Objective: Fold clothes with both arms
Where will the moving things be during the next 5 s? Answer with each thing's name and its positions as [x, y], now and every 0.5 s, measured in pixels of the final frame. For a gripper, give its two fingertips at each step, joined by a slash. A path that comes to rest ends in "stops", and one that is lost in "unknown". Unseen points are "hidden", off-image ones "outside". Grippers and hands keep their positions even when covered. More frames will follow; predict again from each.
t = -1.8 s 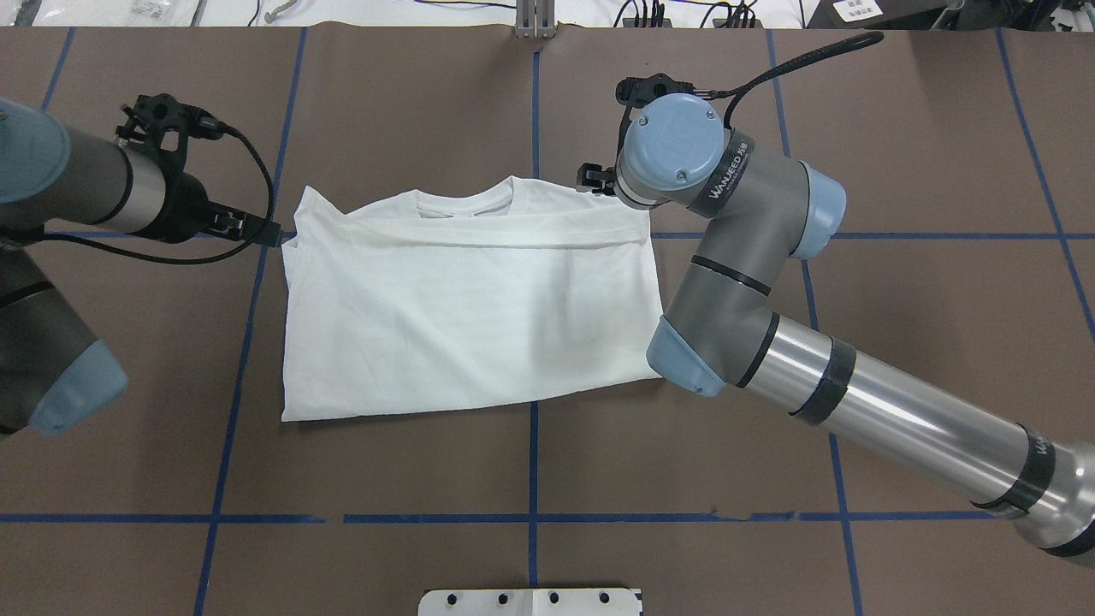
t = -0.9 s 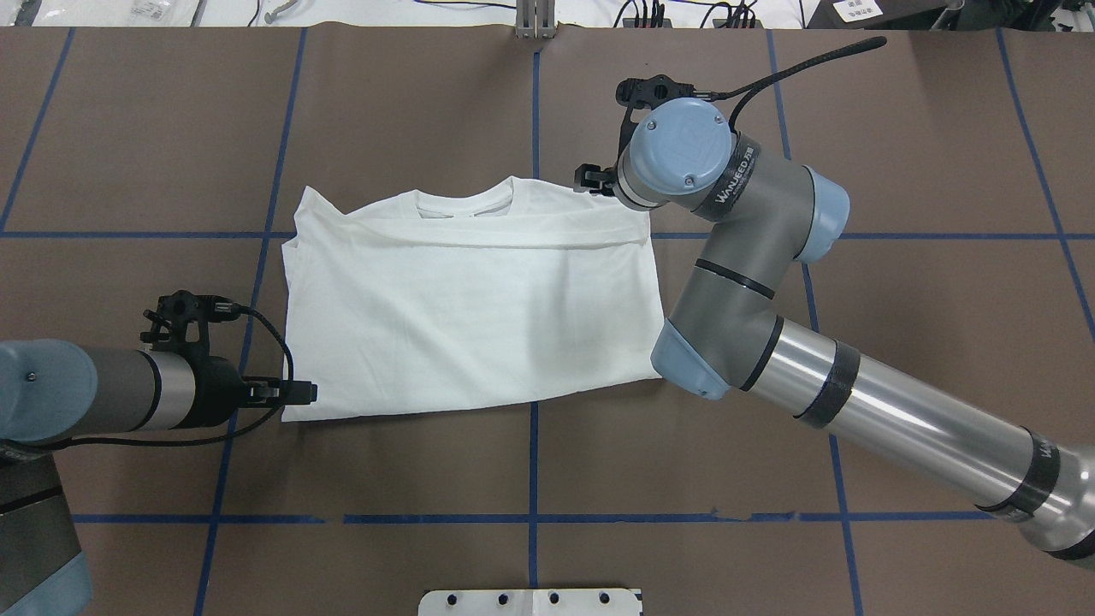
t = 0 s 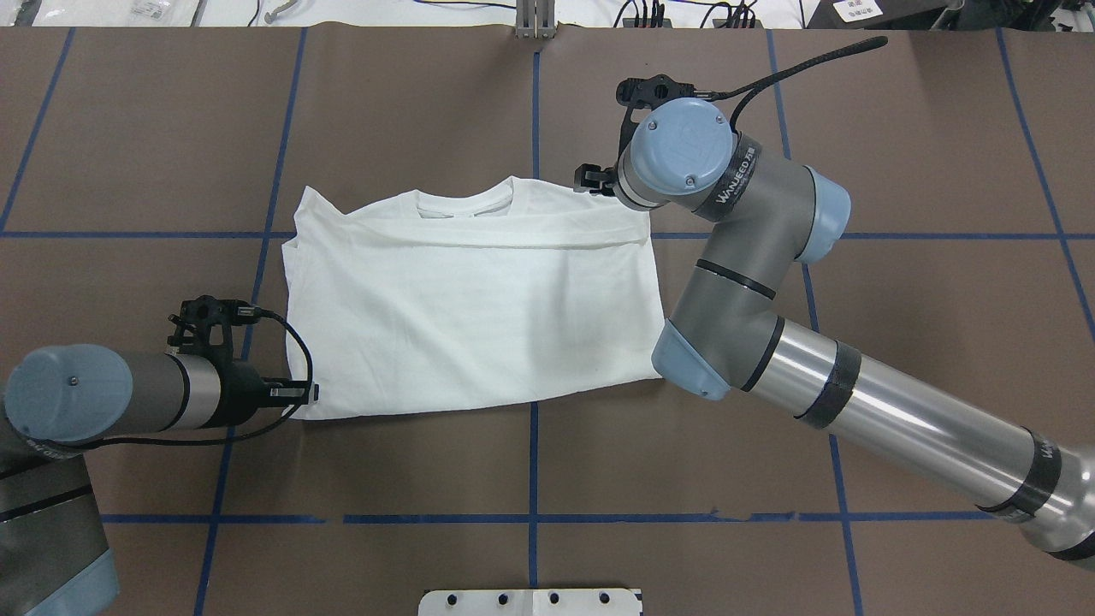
white T-shirt: [469, 301] [457, 304] [420, 297] [377, 241] [370, 229] [370, 228] [370, 228] [370, 228] [370, 228] [371, 228] [401, 243]
robot's left gripper: [299, 391]/[321, 391] [283, 391]/[285, 391] [216, 282]/[217, 282] [227, 127]/[229, 127] [237, 82]/[258, 90] [208, 81]/[266, 103] [209, 88]/[267, 110] [206, 92]/[264, 115] stops
robot's right gripper: [596, 188]/[658, 194] [597, 189]/[659, 194] [596, 189]/[659, 194] [592, 188]/[655, 194] [585, 188]/[648, 194] [528, 195]/[587, 202] [467, 205]/[517, 212] [470, 212]/[508, 216] [476, 217]/[507, 221] [488, 220]/[500, 221] [505, 224]/[507, 224]

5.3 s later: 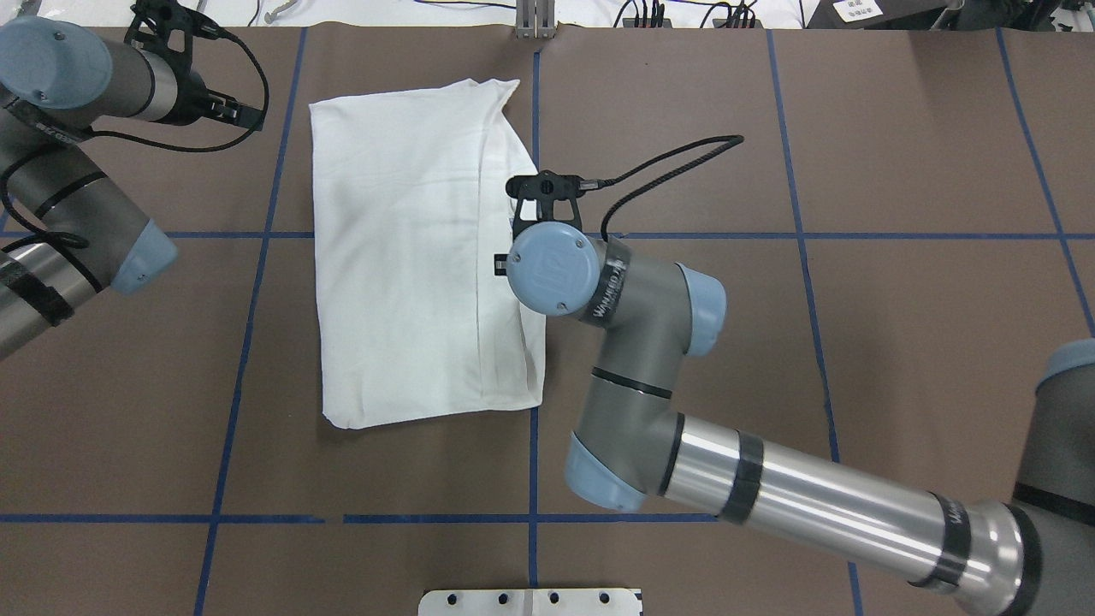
white T-shirt: [424, 255] [471, 287] [491, 301] stops
robot's right gripper: [540, 262]/[542, 262] [599, 326]/[602, 326] [583, 327]/[615, 325] [513, 310]/[580, 309] [508, 230]/[569, 235] [537, 226]/[594, 230] [550, 232]/[606, 234] [562, 236]/[619, 235] [609, 236]/[665, 224] [652, 234]/[709, 216] [580, 262]/[643, 257]

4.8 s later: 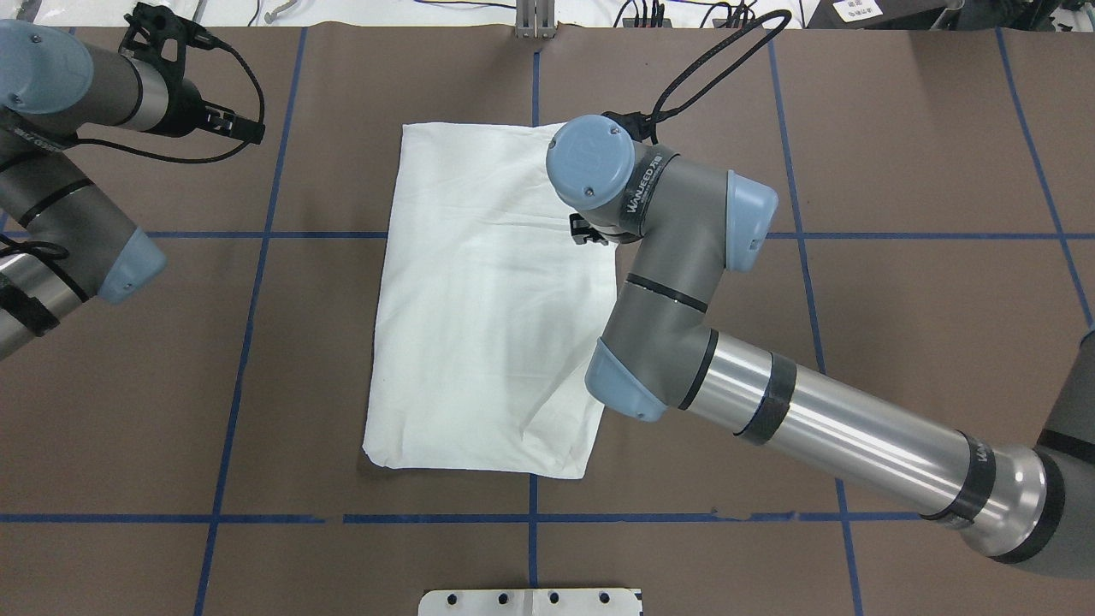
robot's left gripper: [206, 110]/[262, 133] [206, 110]/[262, 133] [206, 110]/[262, 133] [207, 111]/[263, 133] [214, 112]/[270, 134] [231, 175]/[286, 185] [319, 342]/[374, 338] [353, 412]/[408, 406] [360, 433]/[411, 429] [393, 436]/[394, 436] [395, 436]/[396, 435]
robot's right gripper: [610, 239]/[672, 228] [545, 324]/[608, 326] [557, 371]/[618, 371] [611, 403]/[674, 400] [645, 396]/[712, 388] [591, 367]/[659, 366] [618, 373]/[681, 382] [617, 376]/[680, 385] [616, 377]/[678, 386] [607, 388]/[669, 400] [580, 422]/[641, 449]

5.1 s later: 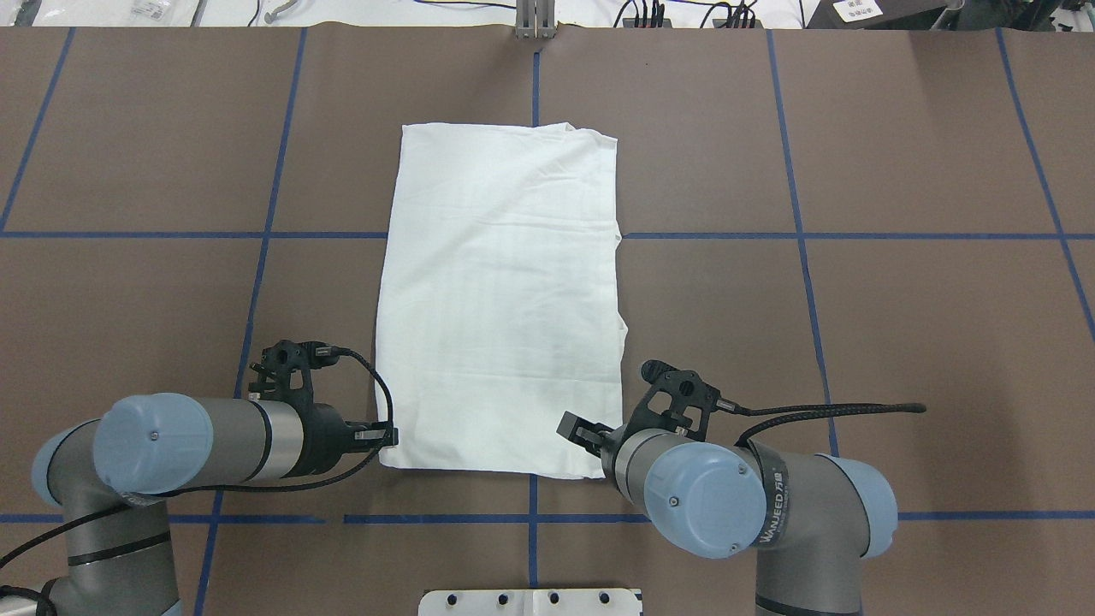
white T-shirt: [500, 303] [500, 303] [500, 303] [500, 303] [500, 303] [503, 315] [510, 340] [517, 365] [519, 364] [516, 346] [514, 329]
robot's left gripper: [396, 435]/[397, 435] [398, 435]/[399, 435] [399, 435]/[400, 435] [400, 435]/[401, 435] [399, 435]/[400, 435] [400, 435]/[402, 435] [406, 440]/[408, 440] [415, 453]/[416, 453] [400, 482]/[401, 482] [411, 416]/[412, 416] [415, 292]/[417, 292]
robot's right gripper: [578, 429]/[639, 457] [570, 445]/[631, 476] [559, 445]/[618, 478] [547, 444]/[603, 477] [539, 441]/[592, 474] [551, 445]/[572, 460] [567, 440]/[572, 444] [603, 479]/[610, 483] [615, 491]/[622, 495] [583, 406]/[590, 409] [569, 319]/[575, 323]

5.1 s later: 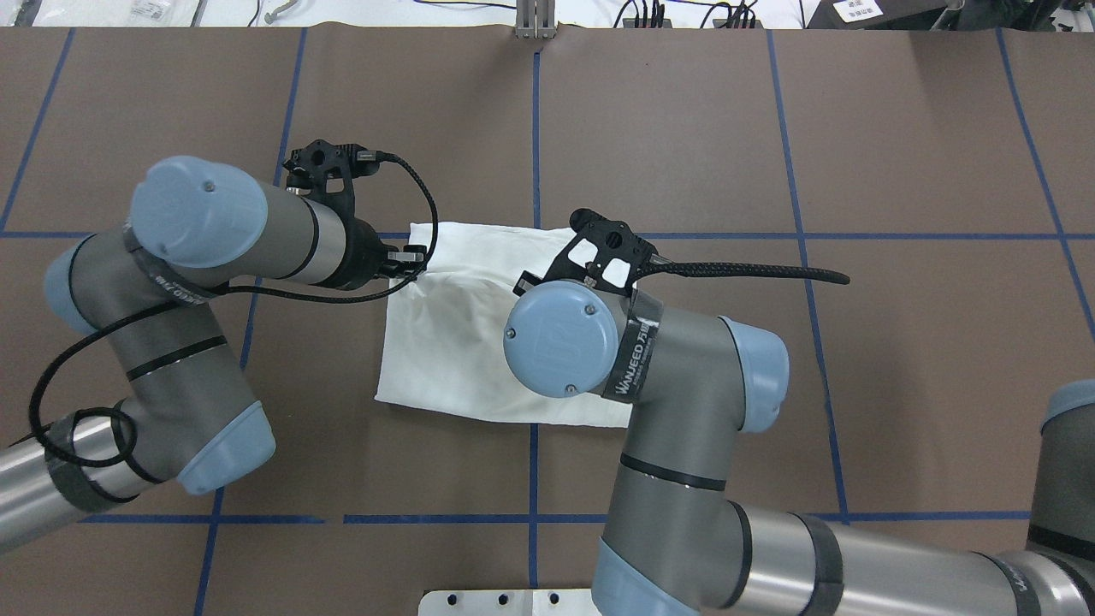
white T-shirt: [513, 325] [508, 311] [511, 303] stops
robot's left gripper: [413, 275]/[415, 275] [420, 248]/[421, 248] [429, 240]/[430, 240] [428, 238]/[431, 238] [369, 195]/[409, 202] [322, 171]/[378, 188] [322, 171]/[378, 187] [323, 171]/[379, 186] [330, 178]/[388, 190] [372, 237]/[429, 248] [395, 268]/[452, 278]
robot's right gripper: [568, 305]/[574, 309] [552, 265]/[557, 267] [558, 252]/[564, 255] [571, 247]/[577, 249] [545, 226]/[588, 242] [502, 269]/[563, 288] [526, 269]/[584, 284] [577, 211]/[633, 222] [607, 165]/[664, 169] [584, 159]/[644, 163] [583, 159]/[643, 162]

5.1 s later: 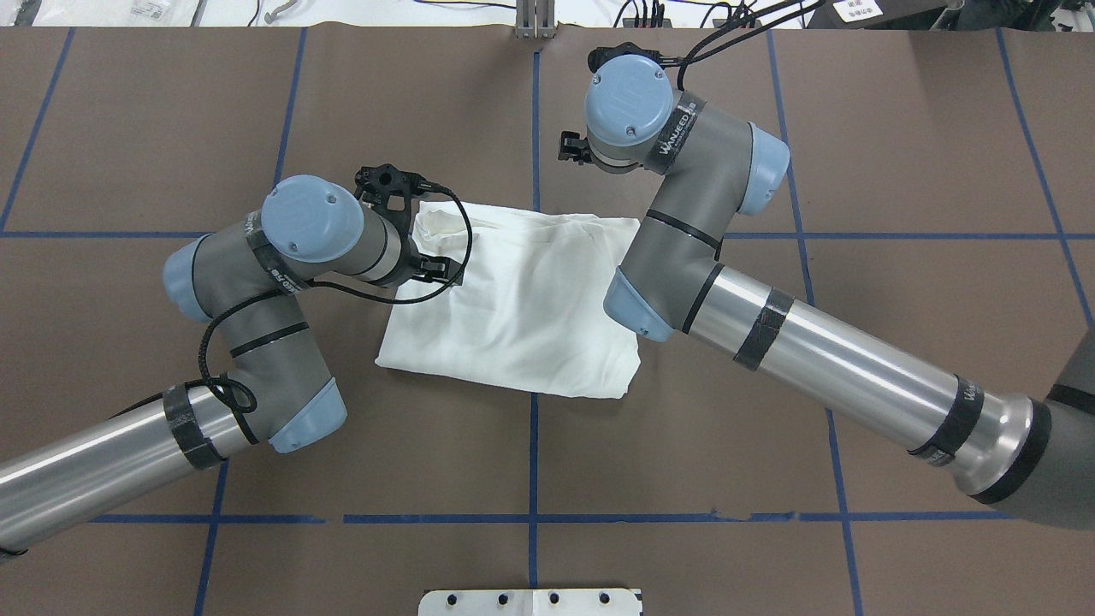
robot's left gripper: [395, 268]/[452, 278] [394, 216]/[451, 220] [334, 127]/[392, 134] [280, 95]/[341, 112] [58, 56]/[123, 95] outside outside outside outside stops
robot's right gripper: [583, 158]/[643, 162] [584, 160]/[644, 164] [589, 164]/[648, 168] [620, 154]/[681, 158] [815, 142]/[880, 133] [1073, 190]/outside outside outside outside stops

